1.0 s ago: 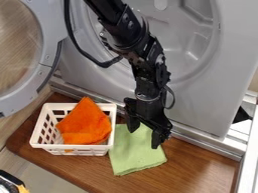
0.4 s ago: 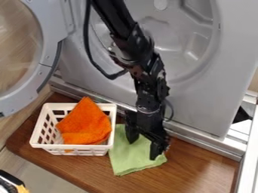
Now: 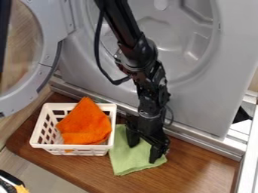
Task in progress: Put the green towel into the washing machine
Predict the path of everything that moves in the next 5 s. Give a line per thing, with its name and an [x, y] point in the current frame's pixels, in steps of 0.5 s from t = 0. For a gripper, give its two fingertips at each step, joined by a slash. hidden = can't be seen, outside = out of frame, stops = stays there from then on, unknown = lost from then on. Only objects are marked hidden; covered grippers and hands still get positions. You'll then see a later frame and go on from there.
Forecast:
green towel: [135, 147] [134, 147] [131, 148] [128, 149] [131, 139] [134, 129] [139, 109] [145, 85] [153, 74] [158, 71] [156, 71]
white plastic basket: [75, 129] [75, 129] [75, 129] [74, 129] [71, 130] [68, 130] stops
orange towel: [85, 125] [85, 125] [85, 125] [84, 125] [81, 125] [78, 125] stops
black robot gripper: [132, 146]/[152, 162] [133, 147]/[147, 157] [132, 148]/[140, 154] [129, 148]/[136, 154] [130, 137]/[137, 143] [130, 125]/[138, 131] [134, 105]/[142, 110] [139, 81]/[148, 85] [148, 70]/[158, 74] [157, 66]/[166, 70] [156, 68]/[176, 73]

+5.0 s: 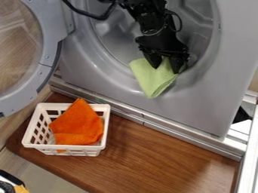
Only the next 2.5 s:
black robot gripper: [156, 68]/[176, 73] [152, 67]/[175, 73] [149, 67]/[174, 73] [137, 79]/[164, 86] [120, 98]/[147, 106] [107, 114]/[134, 122]

